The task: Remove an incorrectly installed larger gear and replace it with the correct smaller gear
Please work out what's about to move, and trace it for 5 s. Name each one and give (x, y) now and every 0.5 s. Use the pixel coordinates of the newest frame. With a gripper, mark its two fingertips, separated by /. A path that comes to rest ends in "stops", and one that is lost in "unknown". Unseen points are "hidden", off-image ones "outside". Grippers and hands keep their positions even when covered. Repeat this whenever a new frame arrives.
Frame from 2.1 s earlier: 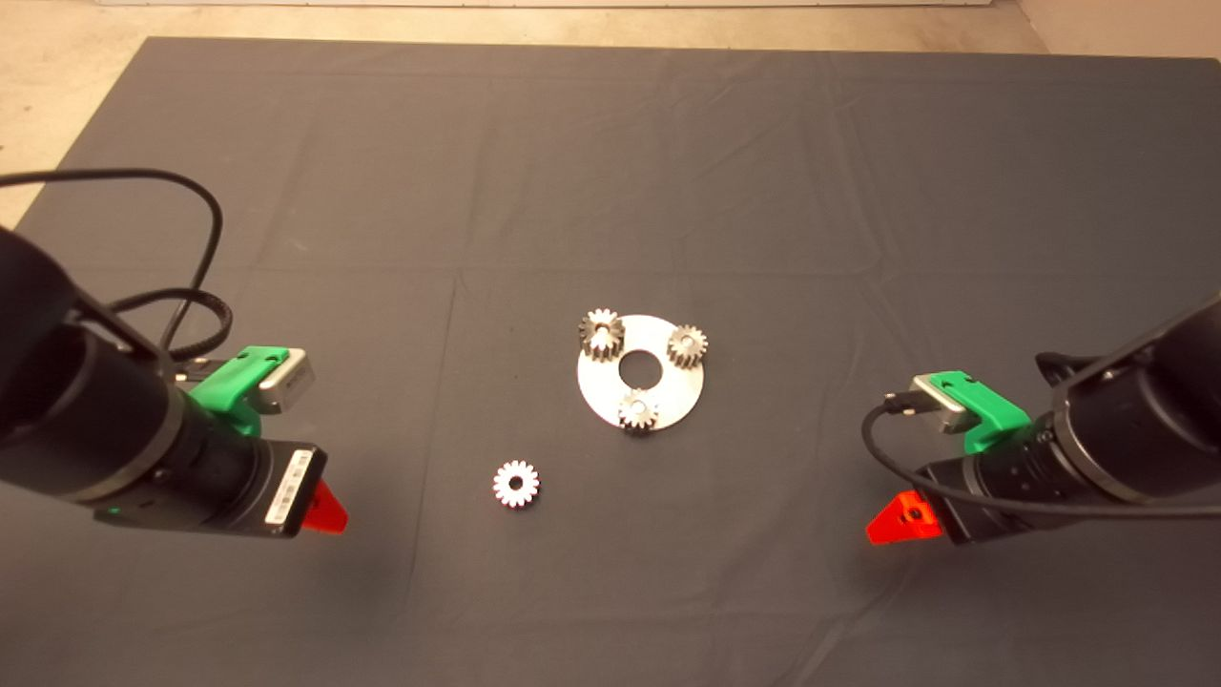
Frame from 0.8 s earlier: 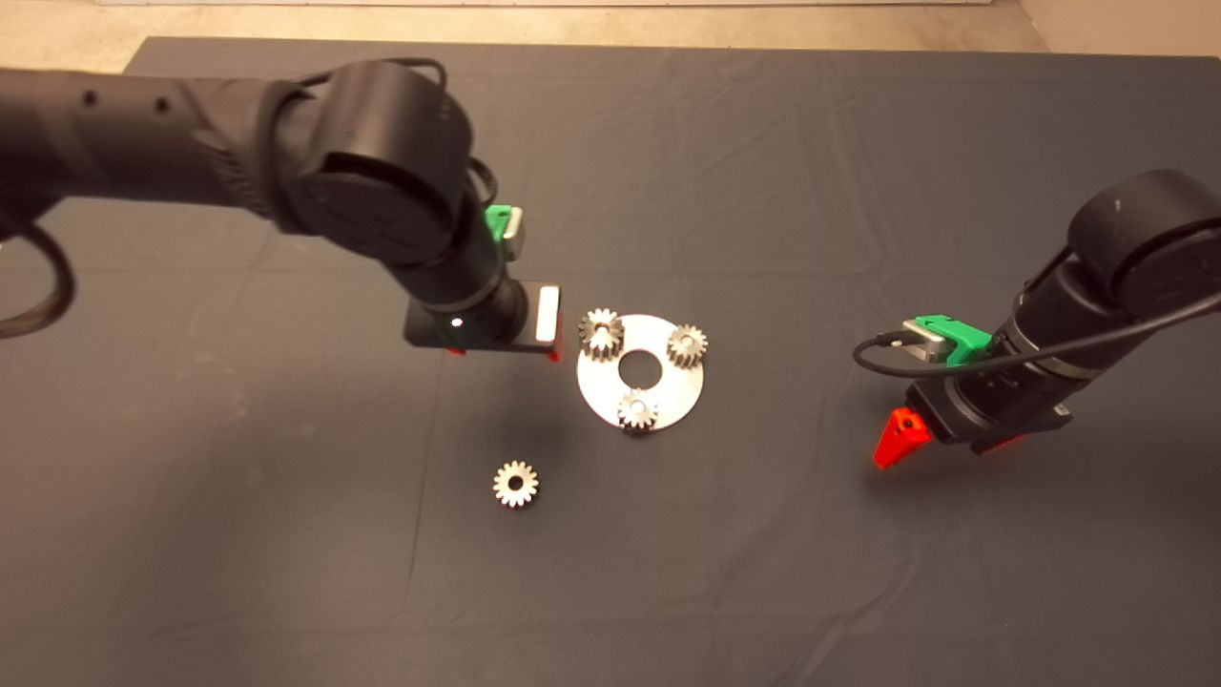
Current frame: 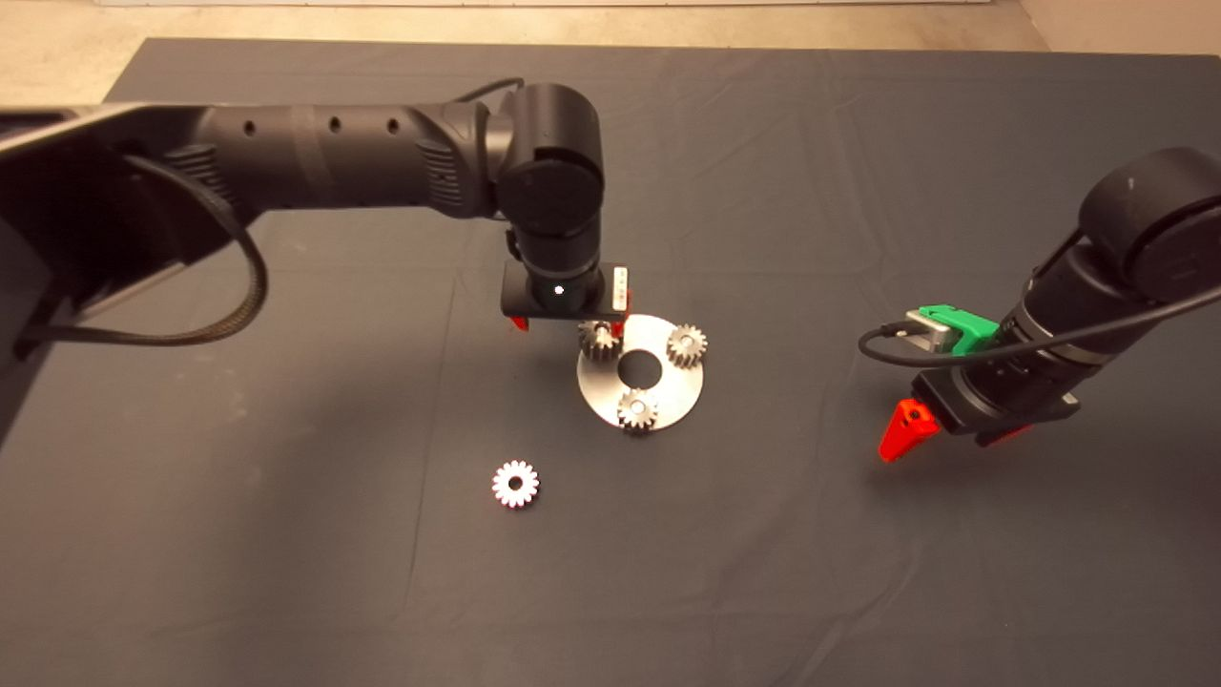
larger metal gear: (601, 334) (601, 334) (601, 334) (601, 334) (601, 334) (601, 334) (601, 334) (601, 334) (602, 318) (606, 279) (558, 301)
robot's left gripper: (538, 329)/(611, 330) (562, 348)/(630, 351) (565, 347)/(632, 349) (575, 342)/(631, 345) (580, 326)/(628, 329) (582, 327)/(626, 329) (588, 328)/(624, 330) (589, 329)/(623, 331) (591, 330)/(622, 332) (593, 267)/(628, 269) (541, 290)/(575, 291)

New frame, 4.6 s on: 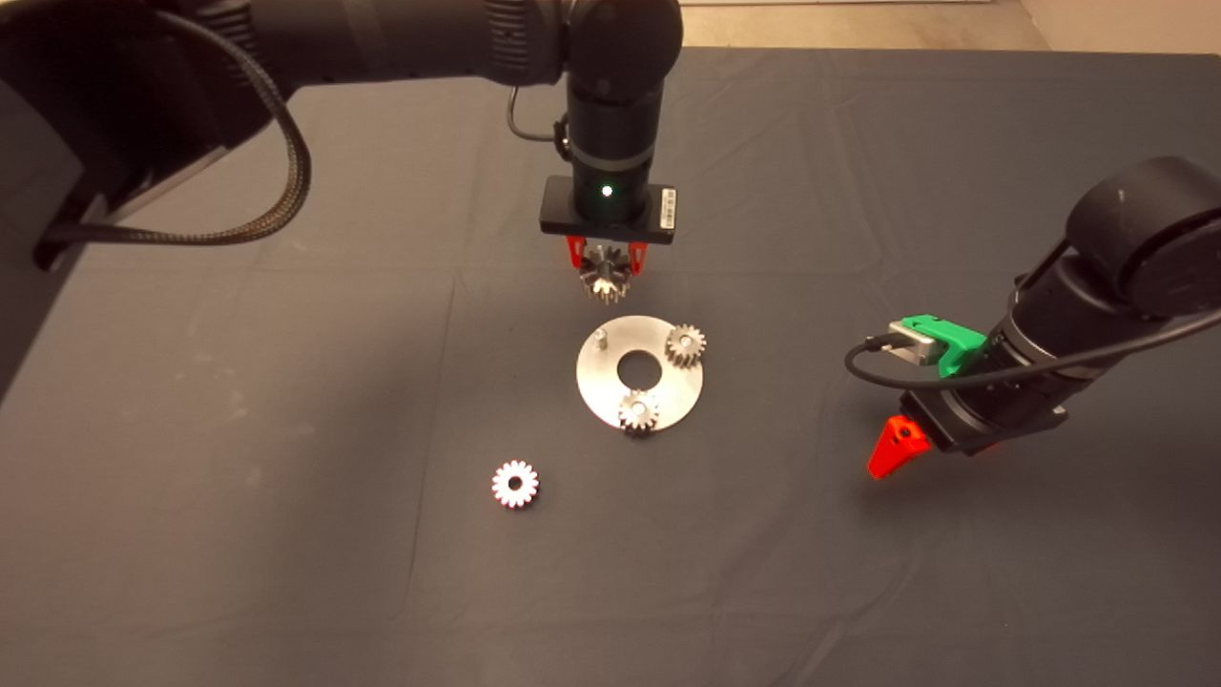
larger metal gear: (607, 271) (546, 308) (485, 345) (445, 370) hidden hidden hidden hidden hidden hidden hidden
robot's left gripper: (593, 265)/(629, 267) (507, 316)/(540, 315) (437, 361)/(471, 360) (429, 360)/(470, 360) (430, 344)/(487, 344) (445, 374)/(511, 373) (451, 427)/(529, 418) (461, 455)/(536, 444) (470, 473)/(542, 463) (475, 483)/(545, 472) (480, 494)/(548, 482)

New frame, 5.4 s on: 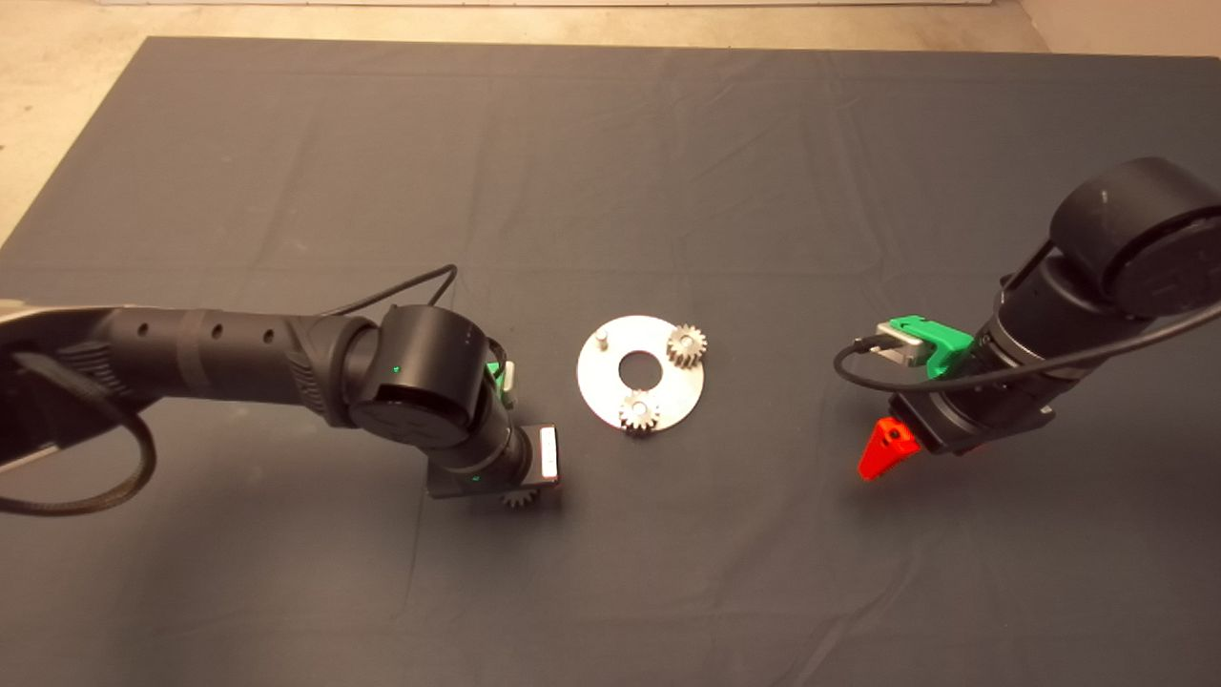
smaller silver gear: (515, 485) (515, 485) (515, 485) (514, 485) (512, 486) (510, 486) (511, 477) (508, 427) (521, 387) (561, 349) (584, 351)
robot's left gripper: (485, 492)/(552, 480) (497, 483)/(561, 474) (498, 482)/(554, 475) (497, 482)/(541, 476) (501, 481)/(535, 476) (503, 481)/(533, 477) (505, 479)/(531, 476) (502, 418)/(528, 415) (515, 395)/(540, 394) (553, 355)/(576, 355) (578, 356)/(601, 357)
robot's right gripper: (876, 479)/(957, 459) (876, 479)/(957, 459) (875, 476)/(957, 457) (872, 477)/(953, 457) (870, 477)/(951, 457) (869, 473)/(951, 454) (862, 467)/(943, 449) (855, 466)/(936, 448) stops

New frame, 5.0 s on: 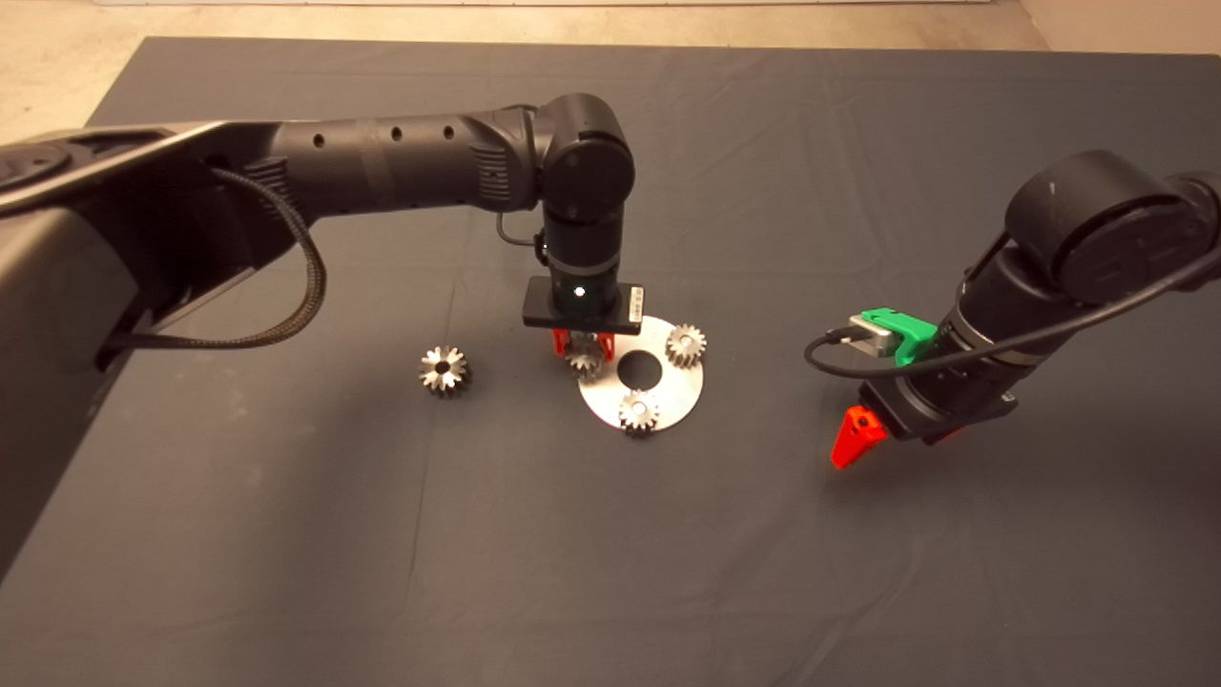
smaller silver gear: (584, 351) (586, 339) (587, 326) (589, 326) (591, 326) (591, 337) (592, 339) (593, 335) (593, 329) (593, 319) (595, 335)
robot's left gripper: (578, 356)/(601, 357) (578, 333)/(601, 334) (581, 326)/(604, 327) (585, 326)/(605, 327) (587, 326)/(607, 327) (587, 334)/(606, 335) (586, 339)/(605, 340) (587, 339)/(606, 339) (587, 326)/(607, 326) (588, 319)/(607, 320) (589, 332)/(608, 333)

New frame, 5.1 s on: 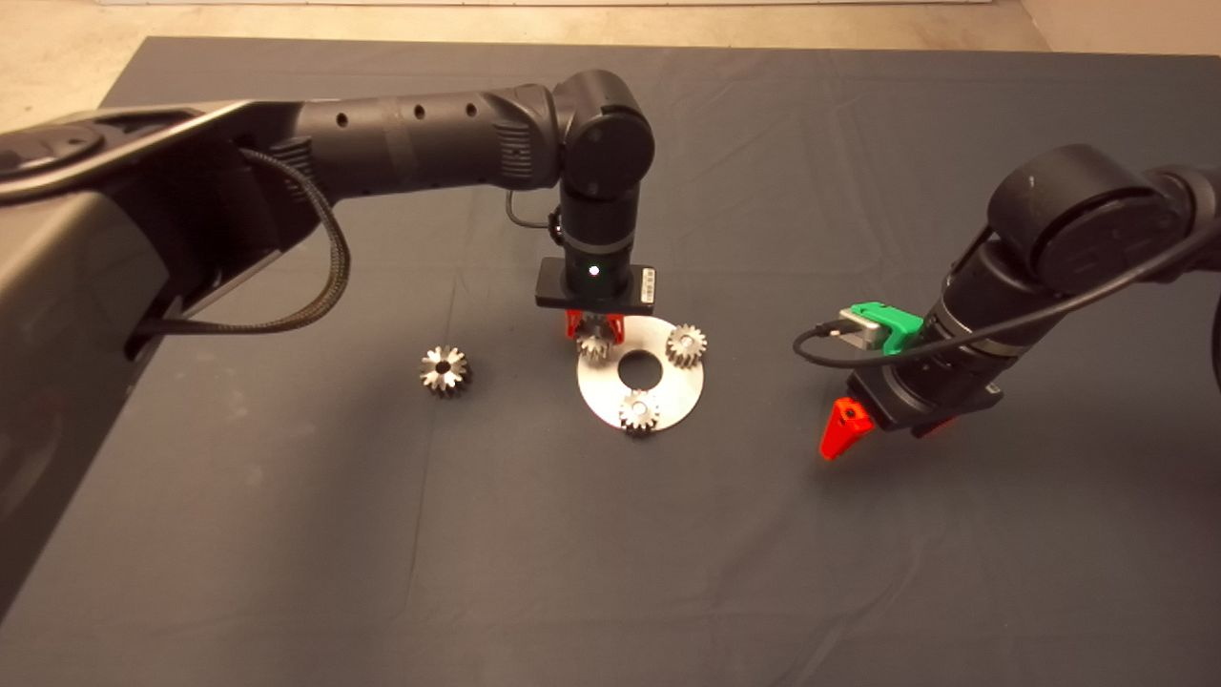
smaller silver gear: (595, 338) (595, 338) (596, 336) (598, 335) (599, 336) (600, 332) (602, 334) (603, 341) (602, 347) (594, 310) (587, 282)
robot's left gripper: (590, 337)/(609, 338) (590, 339)/(609, 340) (591, 337)/(610, 338) (594, 337)/(612, 338) (594, 337)/(612, 337) (595, 331)/(614, 332) (596, 325)/(615, 326) (599, 334)/(617, 336) (601, 351)/(620, 353) (593, 332)/(611, 333) (586, 273)/(605, 275)

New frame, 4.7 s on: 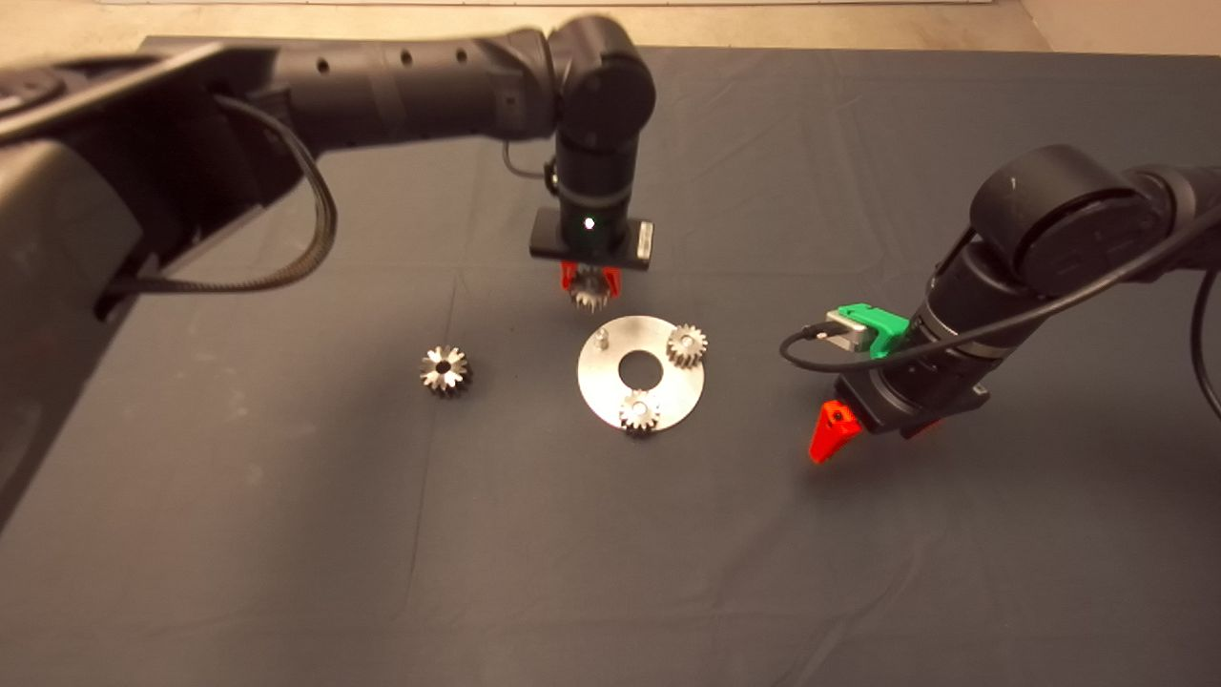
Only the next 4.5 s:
smaller silver gear: (589, 288) (586, 279) (572, 310) (563, 305) (566, 239) (590, 259) (615, 279) (624, 302) (618, 309) (614, 302)
robot's left gripper: (586, 294)/(605, 296) (582, 279)/(602, 281) (567, 337)/(584, 339) (560, 307)/(578, 308) (561, 243)/(581, 245) (608, 300)/(630, 304) (620, 302)/(642, 305) (618, 305)/(639, 308) (612, 308)/(632, 311) (609, 301)/(629, 303)
robot's right gripper: (826, 462)/(906, 442) (825, 454)/(906, 436) (822, 452)/(906, 439) (814, 465)/(899, 452) (799, 444)/(883, 433) (832, 422)/(913, 413) (841, 416)/(921, 407) stops

